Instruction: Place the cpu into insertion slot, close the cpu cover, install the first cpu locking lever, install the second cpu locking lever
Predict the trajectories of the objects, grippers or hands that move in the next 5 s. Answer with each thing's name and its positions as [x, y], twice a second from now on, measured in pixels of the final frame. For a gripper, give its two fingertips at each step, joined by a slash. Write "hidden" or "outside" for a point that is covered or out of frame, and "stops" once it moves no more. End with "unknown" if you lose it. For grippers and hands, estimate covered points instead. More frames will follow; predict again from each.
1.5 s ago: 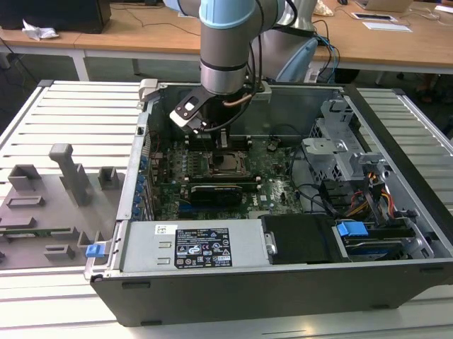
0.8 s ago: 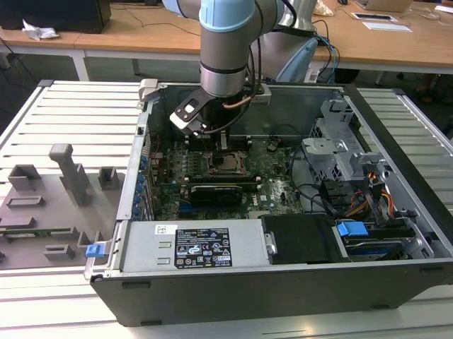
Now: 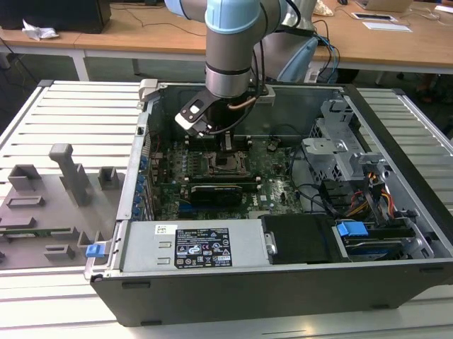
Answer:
gripper: [221, 165]/[221, 163] [222, 163]/[221, 161] [222, 159]/[222, 157] [225, 158]/[225, 156] [228, 158]/[227, 156] [228, 157]/[228, 155] [228, 155]/[228, 153] [229, 152]/[228, 150] [229, 149]/[228, 146] [230, 145]/[229, 143] [230, 144]/[229, 142]

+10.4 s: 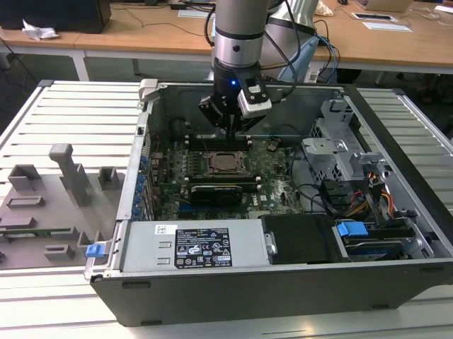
gripper: [231, 144]/[228, 144] [231, 144]/[228, 144] [231, 144]/[228, 144] [225, 144]/[225, 144] [219, 144]/[219, 144] [212, 144]/[212, 144] [205, 144]/[205, 144] [200, 143]/[200, 143] [196, 143]/[196, 143] [194, 141]/[194, 141] [194, 138]/[194, 138]

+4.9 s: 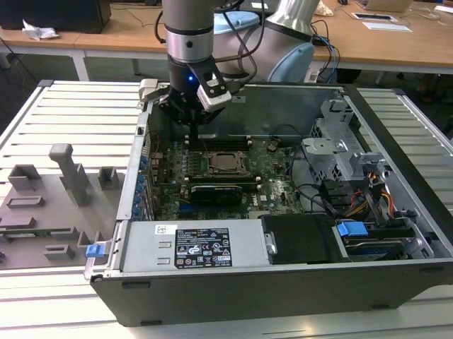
metal CPU locking lever: [205, 144] [205, 144] [207, 144] [211, 144] [217, 144] stops
gripper: [194, 139]/[194, 139] [194, 137]/[194, 137] [198, 136]/[198, 136] [210, 136]/[210, 136] [219, 137]/[219, 137] [219, 136]/[219, 136] [220, 137]/[220, 137] [221, 138]/[221, 138] [222, 139]/[222, 139] [224, 139]/[224, 139] [226, 140]/[226, 140]

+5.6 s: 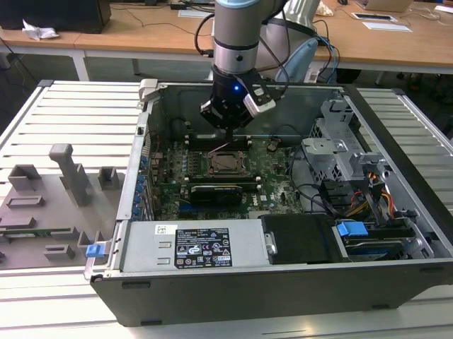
gripper: [228, 142]/[228, 142] [230, 143]/[230, 143] [231, 145]/[231, 145] [231, 146]/[231, 146] [231, 147]/[231, 147] [231, 148]/[231, 148] stops

